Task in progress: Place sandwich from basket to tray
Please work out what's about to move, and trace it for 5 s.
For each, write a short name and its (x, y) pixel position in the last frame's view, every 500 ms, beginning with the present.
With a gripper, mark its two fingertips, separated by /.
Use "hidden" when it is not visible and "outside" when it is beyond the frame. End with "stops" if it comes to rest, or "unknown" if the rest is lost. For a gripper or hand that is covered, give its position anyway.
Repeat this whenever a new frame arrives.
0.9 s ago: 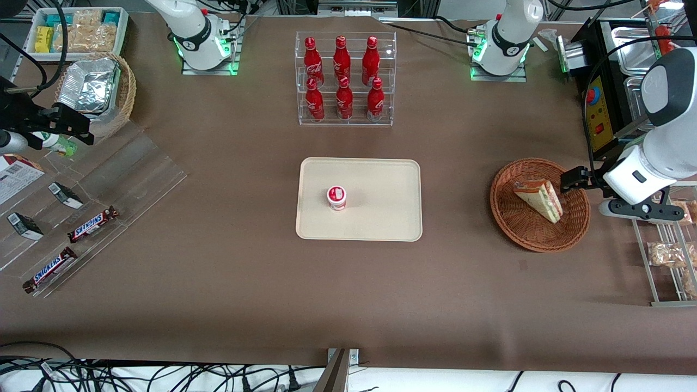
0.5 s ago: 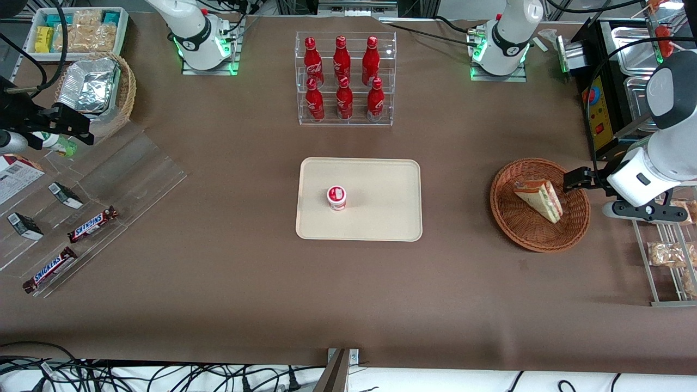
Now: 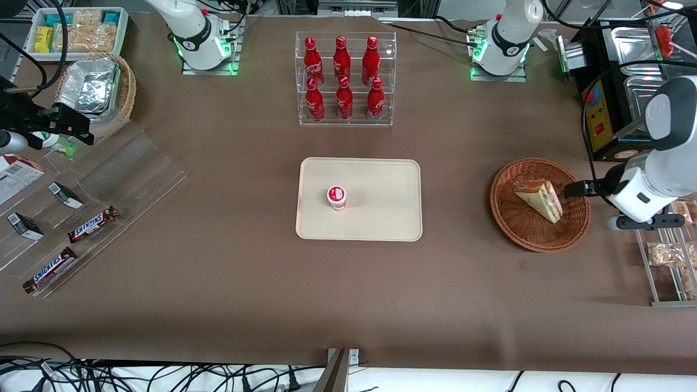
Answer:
wrapped triangular sandwich: (539, 200) (539, 200) (539, 200) (539, 200) (539, 200) (536, 200) (527, 198) (511, 196) (455, 192) (403, 194) (393, 199)
gripper: (567, 194)/(603, 192) (570, 213)/(597, 196) (550, 215)/(573, 195) (538, 208)/(559, 189) (530, 204)/(550, 186) (535, 200)/(544, 192) (537, 196)/(548, 188) (509, 192)/(523, 185) (445, 180)/(461, 178) (389, 181)/(403, 181) (387, 191)/(400, 191)

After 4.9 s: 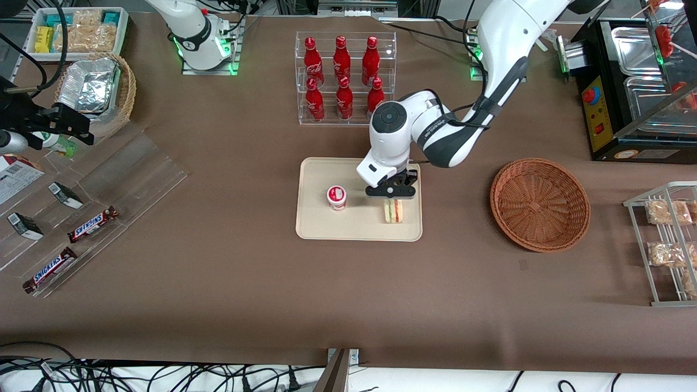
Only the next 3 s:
gripper: (385, 189)/(399, 189) (387, 193)/(400, 193) (379, 193)/(405, 193) (392, 205)/(423, 201) (427, 217)/(462, 209) (500, 216)/(539, 214) (537, 217)/(576, 221)

